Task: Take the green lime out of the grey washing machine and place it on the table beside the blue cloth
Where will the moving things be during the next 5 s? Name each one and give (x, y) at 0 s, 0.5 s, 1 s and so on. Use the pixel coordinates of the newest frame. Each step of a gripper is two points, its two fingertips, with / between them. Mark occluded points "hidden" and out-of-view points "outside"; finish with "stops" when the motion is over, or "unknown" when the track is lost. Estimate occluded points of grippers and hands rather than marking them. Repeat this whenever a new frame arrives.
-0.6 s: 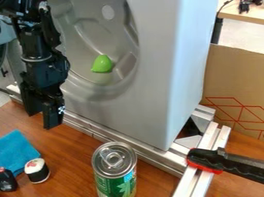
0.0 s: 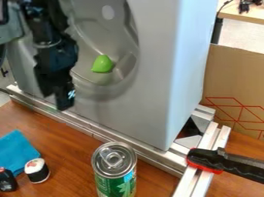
green lime: (102, 64) (102, 64) (102, 64) (103, 64) (105, 63) (98, 67) (66, 82) (43, 106) (45, 121) (49, 132) (54, 142)
black robot gripper: (64, 107)/(47, 95) (78, 95)/(62, 83) (91, 83)/(76, 71) (100, 77)/(86, 65) (106, 74)/(93, 63) (102, 74)/(91, 66) (72, 90)/(60, 81) (50, 114)/(37, 105) (51, 128)/(38, 119) (55, 138)/(42, 130) (59, 148)/(46, 142)

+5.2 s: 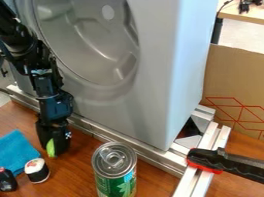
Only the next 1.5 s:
black robot gripper: (61, 152)/(48, 146) (54, 138)/(39, 131) (48, 125)/(30, 115) (42, 114)/(23, 103)

